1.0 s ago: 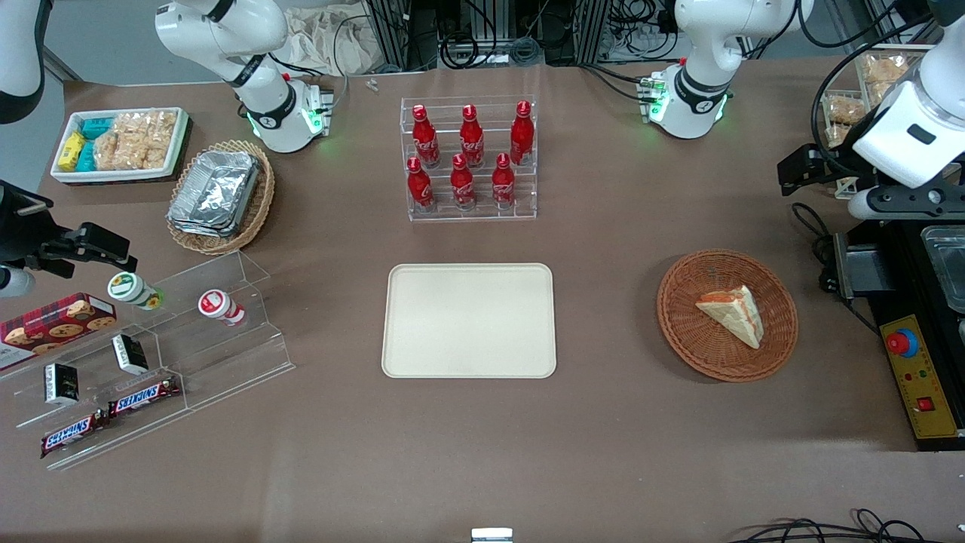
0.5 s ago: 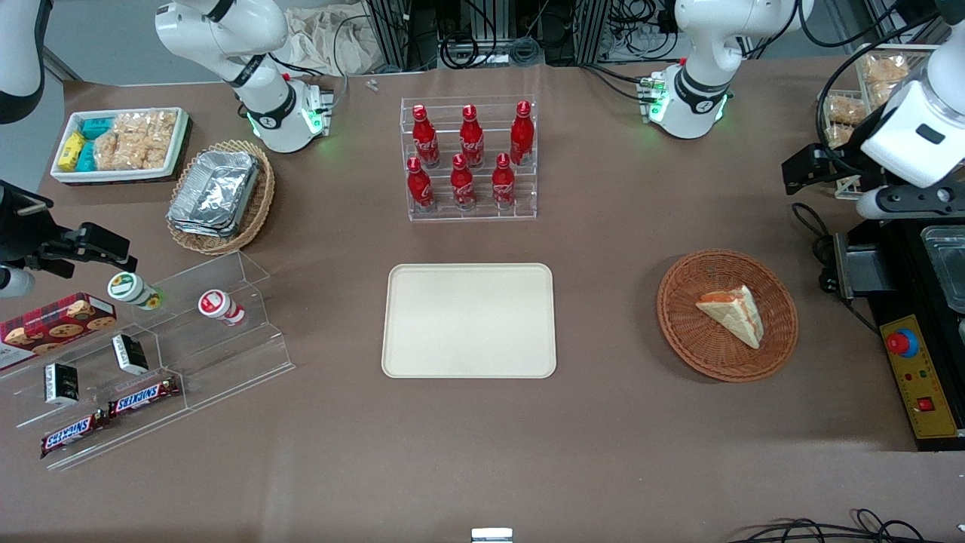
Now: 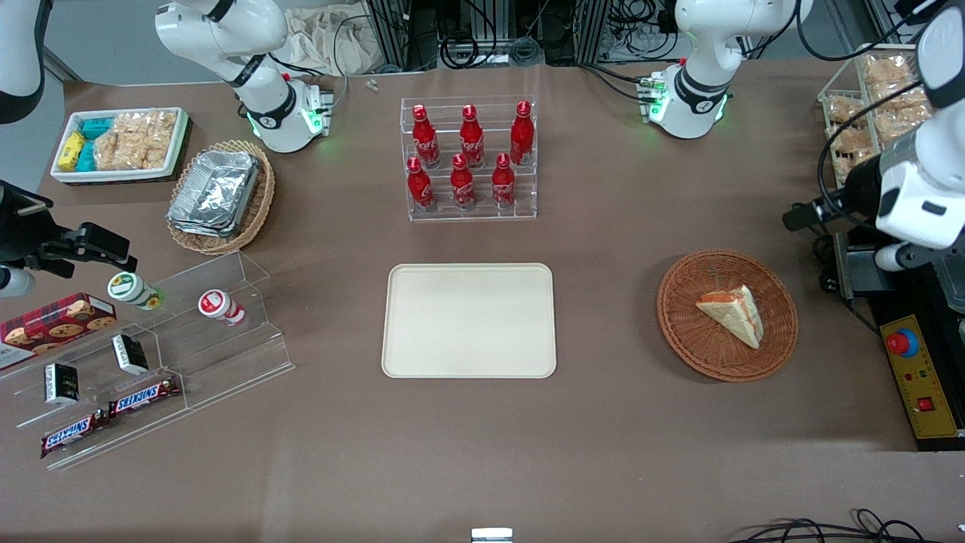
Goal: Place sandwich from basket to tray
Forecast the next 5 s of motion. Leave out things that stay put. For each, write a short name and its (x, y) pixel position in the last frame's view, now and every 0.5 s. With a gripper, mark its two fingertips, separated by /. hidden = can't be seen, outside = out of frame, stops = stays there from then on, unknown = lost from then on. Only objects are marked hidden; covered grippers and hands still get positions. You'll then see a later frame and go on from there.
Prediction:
triangular sandwich: (733, 314) (733, 314) (733, 314) (733, 314) (731, 304) (726, 279) (644, 263) (560, 289) (532, 315) stops
gripper: (789, 232)/(841, 211) (763, 276)/(797, 245) (734, 294)/(758, 263) (725, 319)/(743, 286) (739, 321)/(747, 303) (751, 281)/(761, 272) (640, 250)/(650, 247) (550, 281)/(559, 280) (526, 308)/(535, 307) (508, 314)/(538, 311) (531, 315)/(576, 306)

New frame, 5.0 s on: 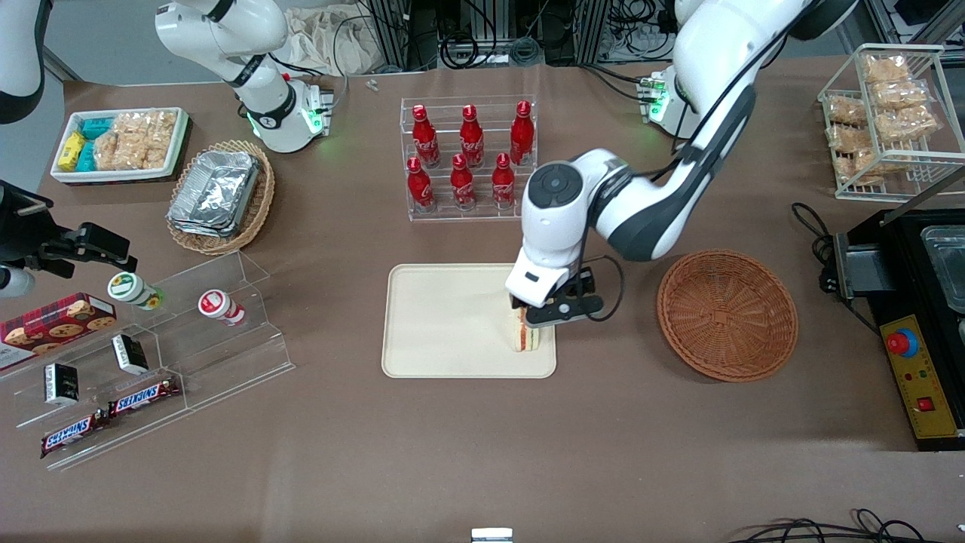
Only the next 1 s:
gripper: (530, 316)/(575, 306) (600, 278)/(652, 274) (710, 221)/(770, 219)

